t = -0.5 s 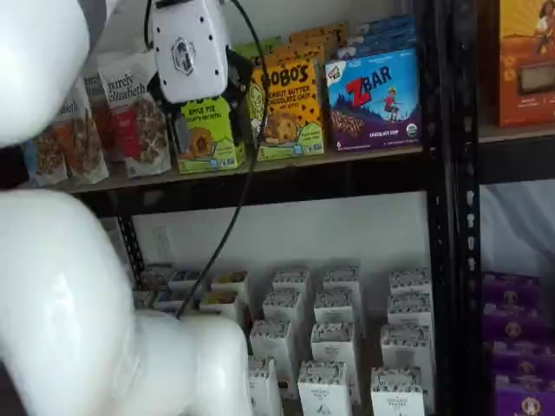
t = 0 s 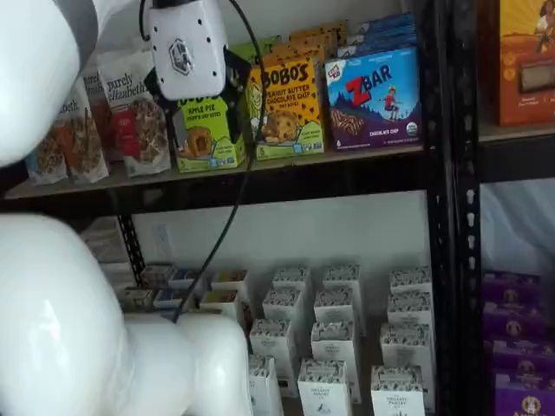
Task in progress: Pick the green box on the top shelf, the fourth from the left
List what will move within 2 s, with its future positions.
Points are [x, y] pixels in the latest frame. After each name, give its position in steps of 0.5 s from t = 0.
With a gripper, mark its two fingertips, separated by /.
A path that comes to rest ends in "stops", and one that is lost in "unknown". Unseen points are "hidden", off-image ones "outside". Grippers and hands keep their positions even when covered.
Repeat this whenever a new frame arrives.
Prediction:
white gripper with black fingers: [174, 152]/[234, 142] [171, 143]/[227, 136] [170, 132]/[220, 126] [171, 125]/[218, 118] [173, 118]/[216, 111]

